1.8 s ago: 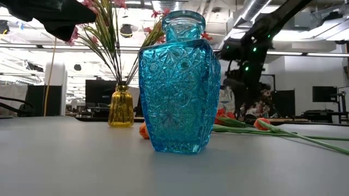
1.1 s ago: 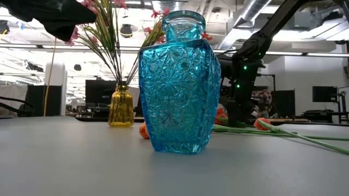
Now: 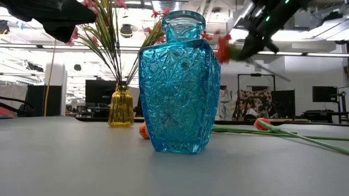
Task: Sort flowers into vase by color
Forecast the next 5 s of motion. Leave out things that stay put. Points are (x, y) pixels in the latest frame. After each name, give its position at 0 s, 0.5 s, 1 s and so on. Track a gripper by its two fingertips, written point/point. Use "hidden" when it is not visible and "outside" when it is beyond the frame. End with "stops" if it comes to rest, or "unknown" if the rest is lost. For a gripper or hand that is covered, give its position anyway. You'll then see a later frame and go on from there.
red flower bunch: (241, 56) (233, 7) (220, 11) (206, 15) (194, 22) (191, 36) (190, 38) (189, 40) (185, 46) stops
robot's left gripper: (95, 18)/(94, 18) (95, 18)/(95, 18) (96, 19)/(96, 19) (105, 26)/(105, 26) stops
robot's right gripper: (239, 59)/(240, 59) (232, 9)/(233, 9) outside (207, 14)/(207, 14) (188, 26)/(189, 26) (182, 38)/(183, 39) (182, 38)/(182, 39) (180, 43)/(181, 43) (178, 52)/(179, 52) (178, 54)/(179, 55) (177, 54)/(180, 56)

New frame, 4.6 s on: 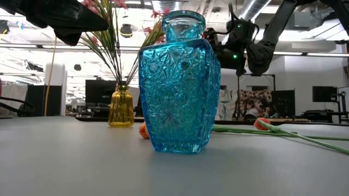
orange tulip: (213, 130) (213, 130) (213, 130) (213, 130) (213, 130) (213, 130) (213, 130) (213, 130) (215, 130) (217, 130) (226, 130)
robot's left gripper: (107, 27)/(107, 27) (107, 27)/(107, 27) (107, 27)/(107, 27) (107, 27)/(107, 27) (107, 27)/(107, 27) (107, 27)/(107, 27) (107, 27)/(107, 27) (106, 28)/(106, 28) (113, 15)/(113, 14) outside outside
robot's right gripper: (178, 54)/(179, 55) (176, 57)/(180, 59) (172, 69)/(179, 72) (177, 72)/(183, 74) (192, 74)/(197, 75) (210, 68)/(215, 72) (238, 89)/(246, 94) (262, 116)/(271, 118) (269, 134)/(278, 134) (272, 135)/(279, 135) (273, 135)/(278, 135)

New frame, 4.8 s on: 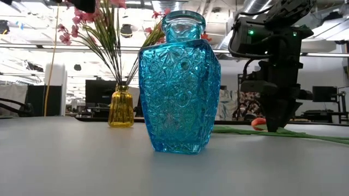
orange tulip: (294, 133) (289, 124) (281, 104) (270, 68) hidden (220, 14) hidden hidden hidden hidden (191, 35)
robot's left gripper: outside outside (78, 11)/(78, 10) (70, 21)/(70, 21) (71, 53)/(71, 53) (69, 61)/(69, 61) stops
robot's right gripper: (273, 135)/(278, 135) (274, 135)/(277, 135) (262, 107)/(263, 107) (221, 25)/(222, 27) outside outside outside outside outside outside outside

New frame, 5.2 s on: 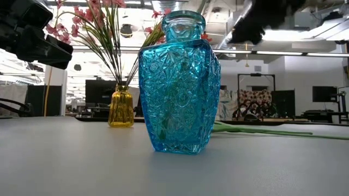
orange tulip: (228, 130) (228, 130) (230, 126) (238, 106) (246, 86) (250, 52) (248, 21) hidden hidden hidden hidden
robot's right gripper: (231, 32)/(227, 43) (234, 95)/(228, 97) (224, 128)/(219, 125) (222, 129)/(220, 128) (223, 105)/(223, 105) (243, 49)/(243, 50) outside outside outside outside outside

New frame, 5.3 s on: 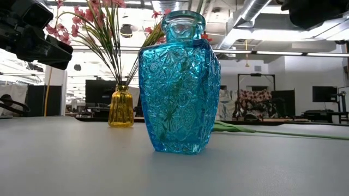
orange tulip: (187, 19) (187, 25) (188, 30) (183, 33) (183, 34) (187, 34) stops
orange tulip: (253, 131) (253, 131) (253, 131) (253, 131) (253, 131) (253, 131) (253, 131) (254, 131) (252, 127) (247, 101) (263, 46)
robot's right gripper: outside outside outside outside outside/(201, 10) (217, 82)/(218, 85) (220, 125)/(222, 122) (225, 129)/(226, 127) (228, 133)/(229, 133) (215, 107)/(215, 107) (219, 22)/(219, 23)

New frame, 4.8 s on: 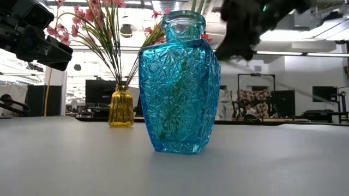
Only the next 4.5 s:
orange tulip: (191, 35) (191, 35) (191, 35) (191, 35) (190, 35) (189, 35) (187, 35) (181, 34) (174, 34) (174, 34)
orange tulip: (188, 34) (188, 34) (188, 34) (187, 34) (187, 34) (185, 34) (183, 34) (180, 34) (176, 34) (176, 34)
orange tulip: (245, 69) (290, 11) hidden hidden (187, 1) (185, 4) (183, 10) (184, 20) (191, 29) (193, 34)
robot's right gripper: (212, 62)/(212, 62) outside outside outside outside outside outside outside outside outside

